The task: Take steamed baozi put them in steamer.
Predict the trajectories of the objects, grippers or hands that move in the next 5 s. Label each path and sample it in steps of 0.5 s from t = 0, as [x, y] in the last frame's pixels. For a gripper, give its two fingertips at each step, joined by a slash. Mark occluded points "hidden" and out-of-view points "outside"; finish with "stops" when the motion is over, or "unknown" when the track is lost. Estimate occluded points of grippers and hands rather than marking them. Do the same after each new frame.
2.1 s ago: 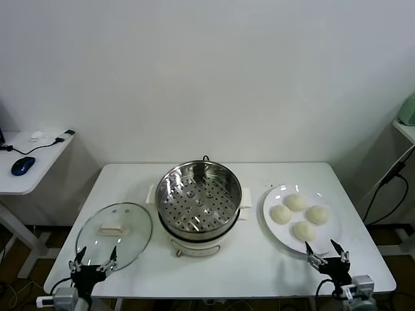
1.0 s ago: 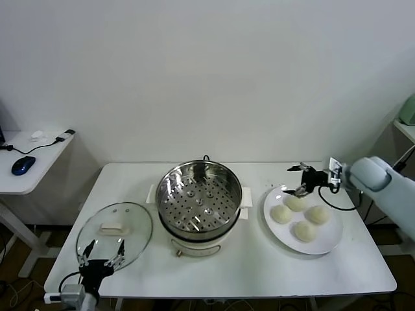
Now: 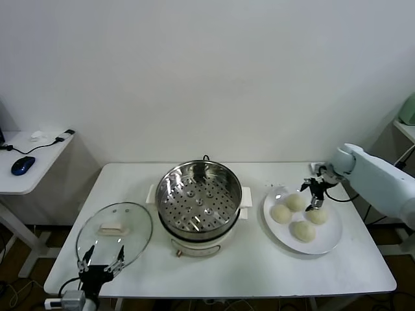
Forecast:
white baozi: [296, 202] [296, 202] [295, 194] [277, 185] [234, 180] [205, 178] [201, 181] stops
robot's left gripper: [94, 246]/[123, 245] [97, 247]/[125, 246] [97, 246]/[126, 246] [101, 246]/[130, 247] [104, 246]/[133, 248] [104, 247]/[133, 248] [105, 245]/[134, 246] [107, 244]/[136, 245] [105, 243]/[134, 244] [106, 246]/[134, 247] [106, 247]/[135, 248]
robot's right gripper: [299, 192]/[303, 212] [297, 193]/[301, 212] [297, 189]/[300, 204] [245, 142]/[255, 158] [202, 171]/[221, 178] [194, 176]/[212, 180] [189, 175]/[211, 181] [235, 150]/[253, 167] [287, 188]/[294, 209] [286, 203]/[289, 223] [283, 207]/[284, 223]

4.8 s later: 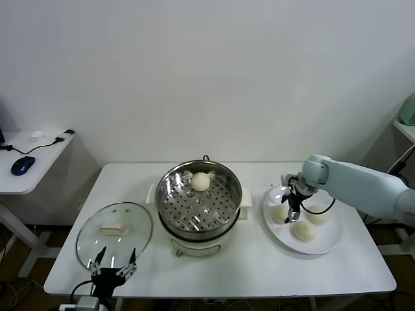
white baozi: [281, 214] [279, 213] [263, 165] [196, 177] [183, 196] [179, 201] stops
white baozi: [304, 231] [304, 231] [304, 231] [304, 231] [304, 231] [304, 231] [304, 231] [304, 231] [304, 231] [305, 230] [266, 199]
robot's left gripper: [106, 247]/[134, 248] [107, 248]/[136, 249] [109, 246]/[138, 248] [112, 243]/[141, 246] stops
robot's right gripper: [283, 205]/[285, 224] [282, 197]/[284, 213] [244, 152]/[246, 170] [193, 179]/[194, 198] [183, 192]/[182, 211] [191, 177]/[192, 201] [273, 171]/[280, 194] [306, 208]/[313, 230] [305, 221]/[311, 243] [304, 220]/[309, 240] [279, 179]/[287, 198]

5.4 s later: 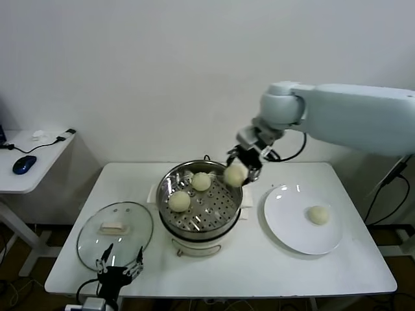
white baozi: [235, 175] [219, 193] [203, 211] [194, 222] stops
white baozi: [318, 214] [318, 214] [318, 214] [318, 214] [318, 214] [318, 214] [318, 214] [318, 214] [298, 183] [266, 178] [228, 195]
robot's right gripper: [217, 179]/[234, 196] [189, 217]/[211, 223] [182, 222]/[206, 225] [205, 188]/[231, 197] [294, 161]/[308, 182] [318, 193]/[326, 214] [318, 202]/[324, 223] [319, 206]/[323, 223] [305, 174]/[309, 191] [240, 157]/[244, 176] [222, 186]/[225, 205]

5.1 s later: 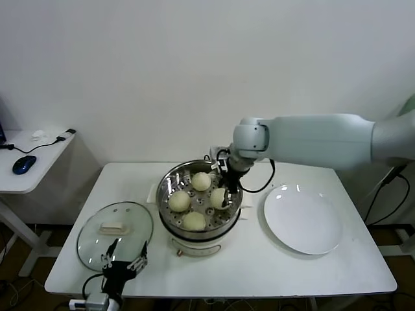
glass lid with white handle: [115, 236] [115, 236] [115, 236] [115, 236] [115, 236] [115, 236] [115, 236] [115, 236] [113, 236] [109, 235] [91, 215]
robot's left gripper: [118, 239]/[146, 241] [117, 240]/[145, 241] [112, 236]/[141, 237] [103, 223]/[132, 225] [96, 218]/[126, 221] [82, 218]/[108, 227] [93, 224]/[106, 237] [101, 219]/[109, 232] [106, 216]/[110, 226] [108, 218]/[108, 220] [84, 203]/[85, 204]
robot's right gripper: [222, 189]/[225, 208] [218, 188]/[222, 211] [212, 139]/[208, 162] [275, 121]/[257, 137] [309, 179]/[288, 185] [316, 223]/[293, 225] [320, 226]/[296, 227] [324, 230]/[299, 230] [323, 233]/[298, 233] stops

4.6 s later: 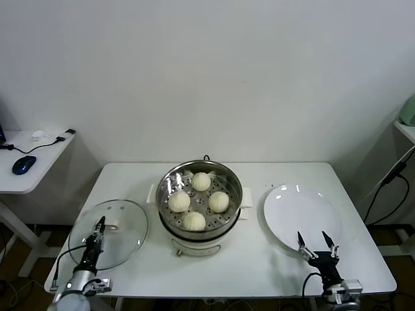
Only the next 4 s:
glass lid with white handle: [108, 235] [87, 211] [128, 194] [181, 193] [205, 195] [204, 197] [200, 197] stops
robot's left gripper: [106, 217]/[106, 218] [78, 196]/[80, 197] [112, 172]/[113, 174] [173, 170]/[174, 172] [199, 170]/[199, 172] [195, 174]/[195, 175] [192, 172]/[193, 176] [191, 169]/[195, 184] [175, 164]/[193, 181]
robot's right gripper: [322, 234]/[297, 234] [324, 234]/[298, 235] [323, 234]/[297, 235] [324, 237]/[299, 238] [326, 242]/[301, 242] [328, 243]/[302, 243] [327, 243]/[301, 242] [327, 242]/[301, 243] [328, 238]/[302, 239]

